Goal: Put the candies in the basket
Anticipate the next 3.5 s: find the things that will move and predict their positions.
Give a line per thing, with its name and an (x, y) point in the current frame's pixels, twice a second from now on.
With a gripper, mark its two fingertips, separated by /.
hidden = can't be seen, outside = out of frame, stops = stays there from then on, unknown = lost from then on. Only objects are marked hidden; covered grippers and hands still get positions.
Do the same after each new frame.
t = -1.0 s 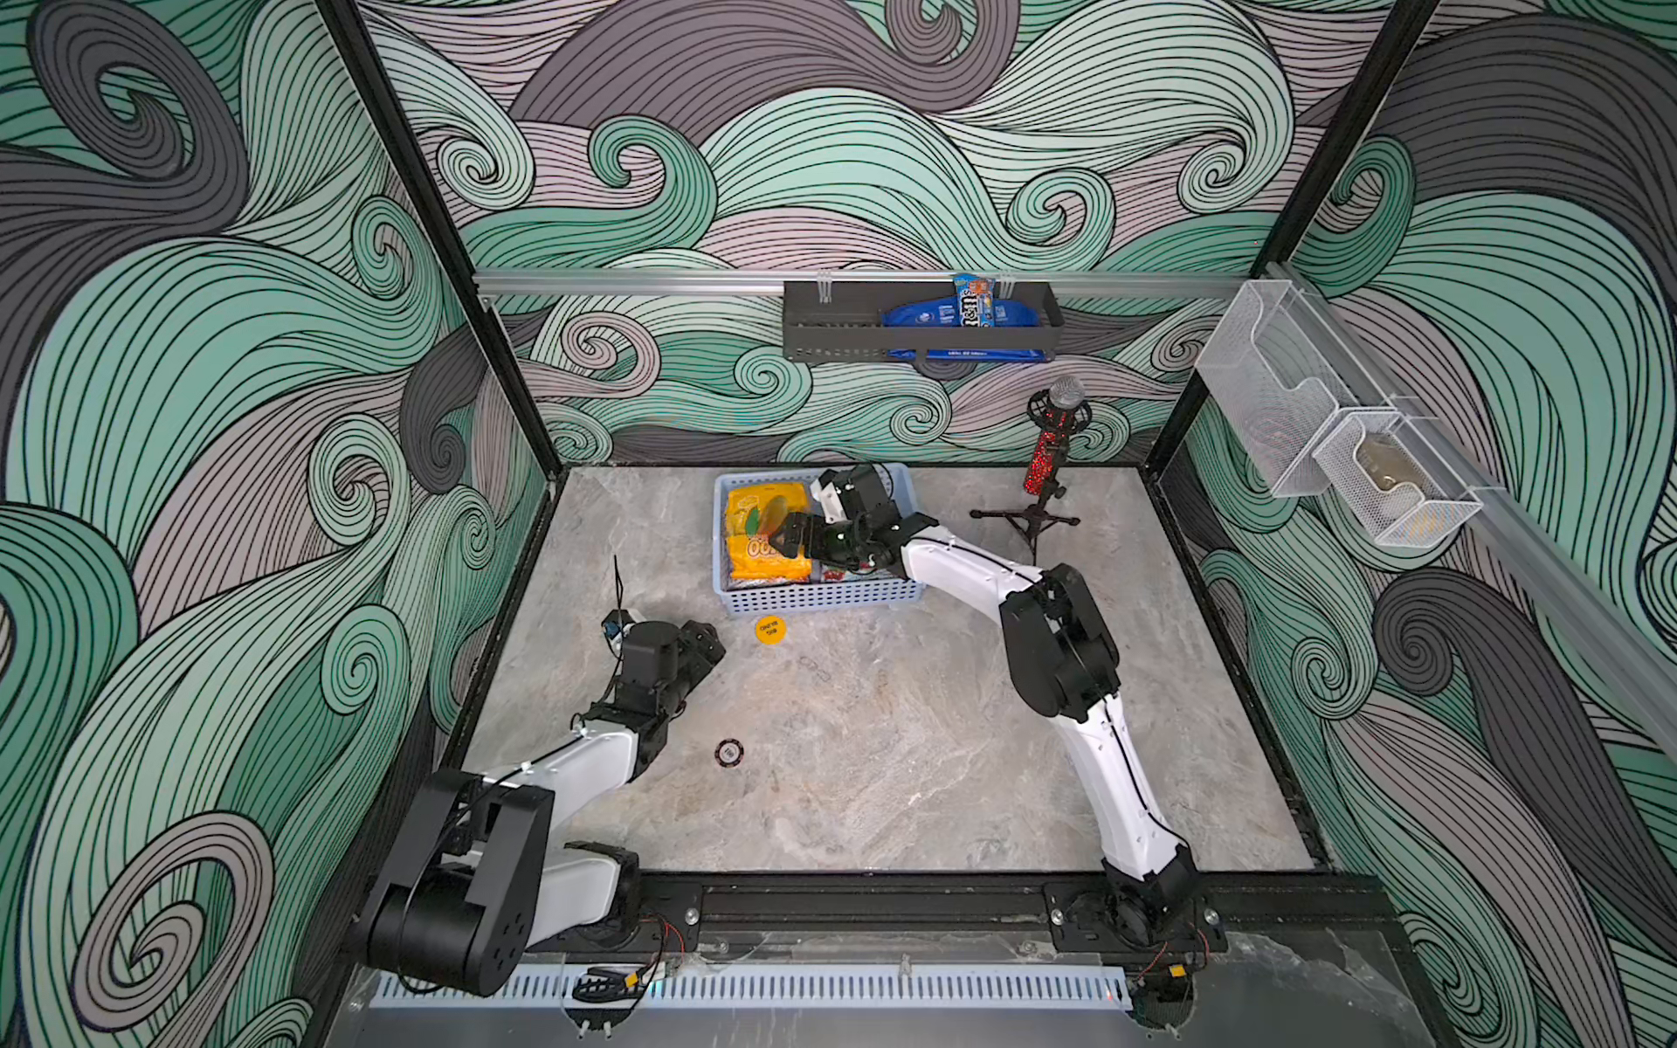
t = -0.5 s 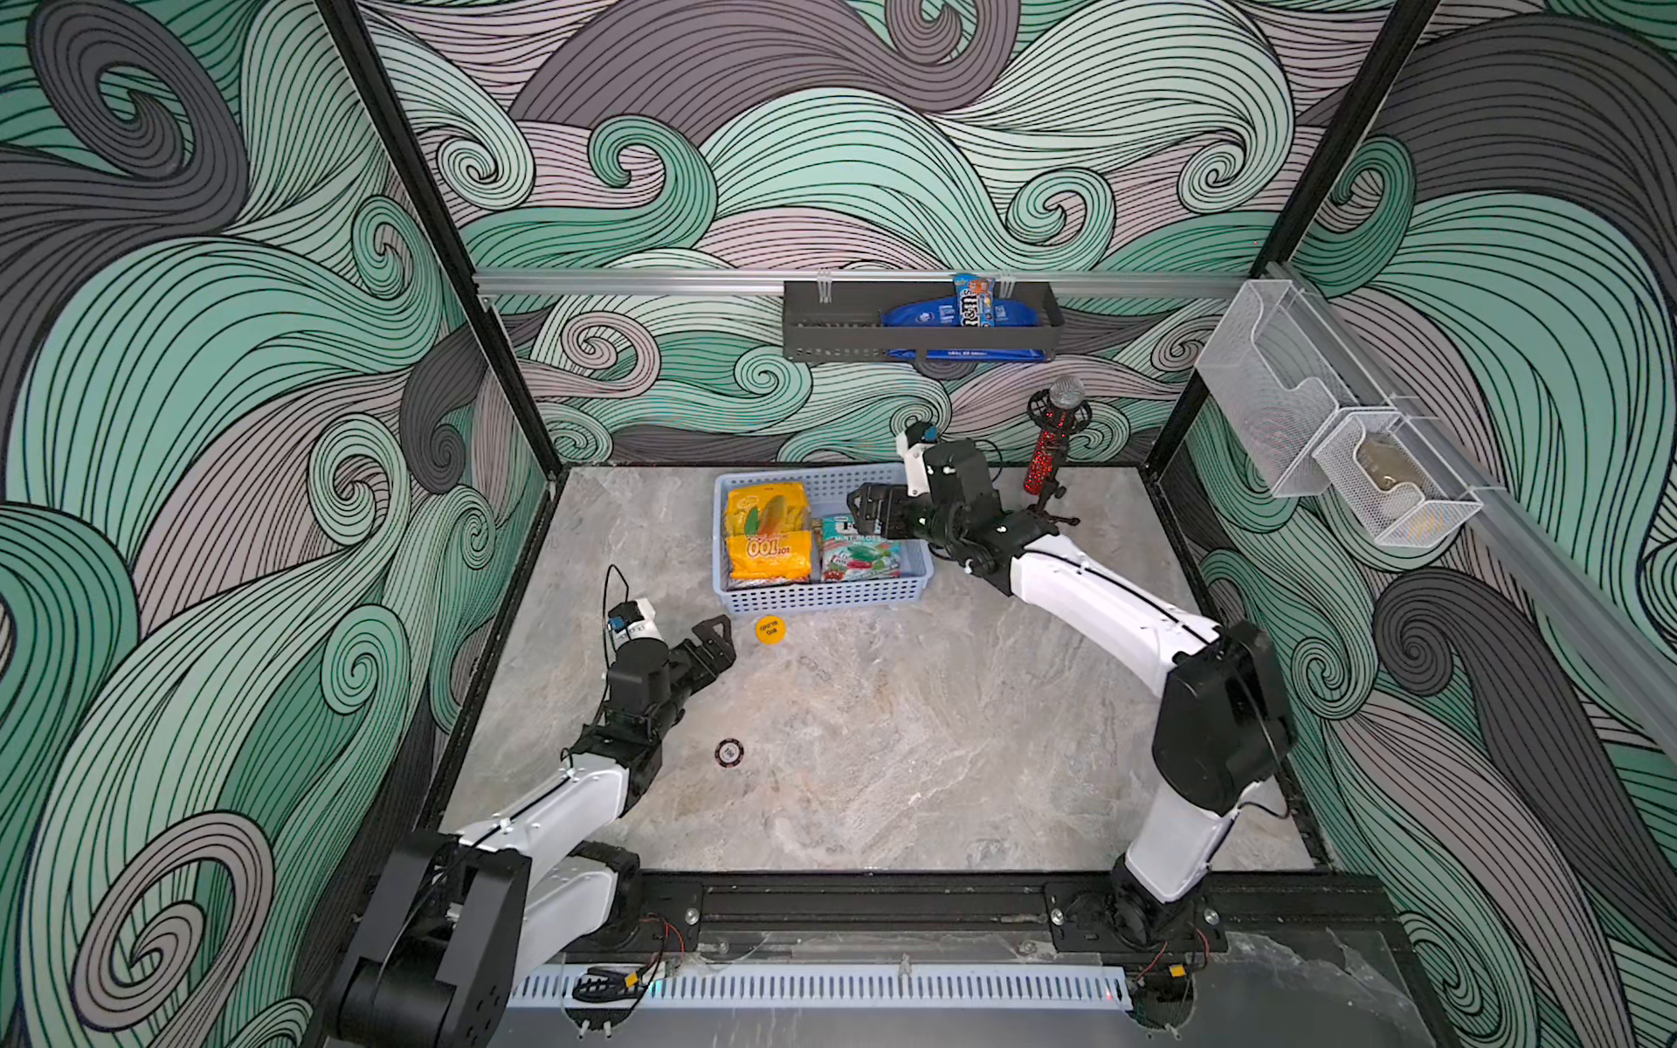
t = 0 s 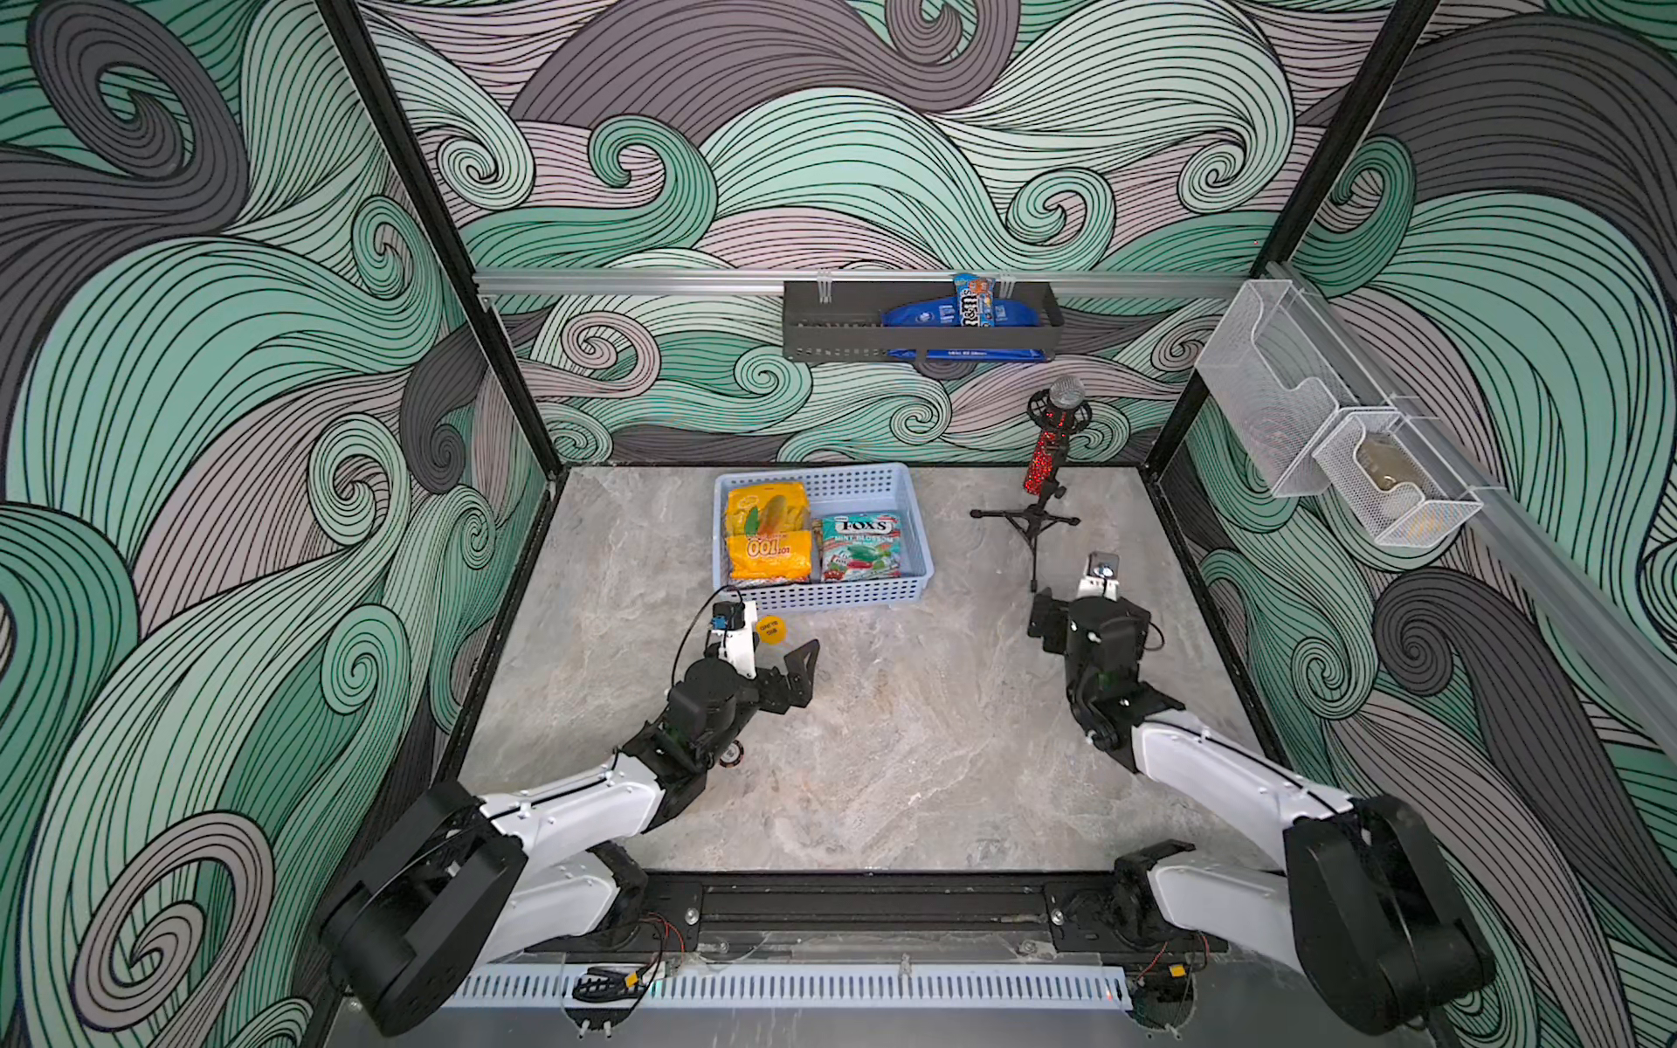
left gripper: (818, 642)/(778, 637) (830, 638)/(787, 635) (823, 628)/(774, 624) (794, 605)/(727, 604) (710, 602)/(633, 616) (667, 598)/(590, 620) (682, 586)/(602, 604) (687, 587)/(605, 603)
right gripper: (1038, 595)/(1103, 587) (1059, 599)/(1138, 607) stops

